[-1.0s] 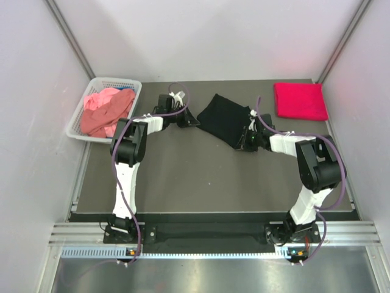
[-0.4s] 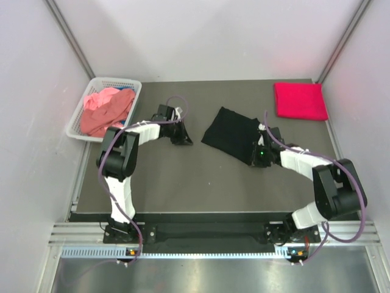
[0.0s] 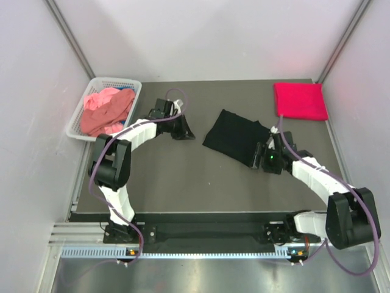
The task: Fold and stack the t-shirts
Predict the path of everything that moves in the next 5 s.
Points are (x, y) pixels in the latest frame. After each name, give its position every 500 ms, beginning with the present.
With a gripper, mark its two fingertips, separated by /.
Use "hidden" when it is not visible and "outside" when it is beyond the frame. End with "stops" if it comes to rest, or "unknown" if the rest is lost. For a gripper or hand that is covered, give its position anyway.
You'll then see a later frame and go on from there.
black folded t-shirt: (236, 138) (236, 138) (236, 138) (236, 138) (252, 124) (272, 112) (287, 97) (293, 94) (296, 98) stops
robot's right gripper: (252, 166)/(265, 170) (258, 138)/(271, 144) (261, 133)/(269, 137) (262, 135)/(262, 135) (270, 107)/(270, 107) (287, 91)/(287, 91) (299, 77)/(299, 77) (308, 72)/(309, 72) (312, 82)/(313, 82) (315, 84)/(315, 84) (316, 81)/(319, 81)

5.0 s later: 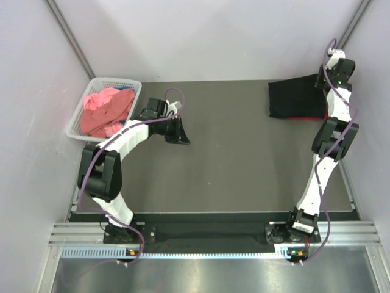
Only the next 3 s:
robot's left gripper: (190, 143)/(190, 143) (190, 141)/(191, 141) (185, 122)/(189, 121) (179, 125)/(184, 124) (160, 111)/(174, 103) (158, 106)/(170, 99) (163, 122)/(177, 121)
robot's right gripper: (316, 81)/(319, 81) (309, 80)/(315, 81) (311, 99)/(316, 102) (319, 115)/(321, 117) (319, 97)/(335, 110) (261, 110)/(280, 115) (261, 125)/(279, 128)

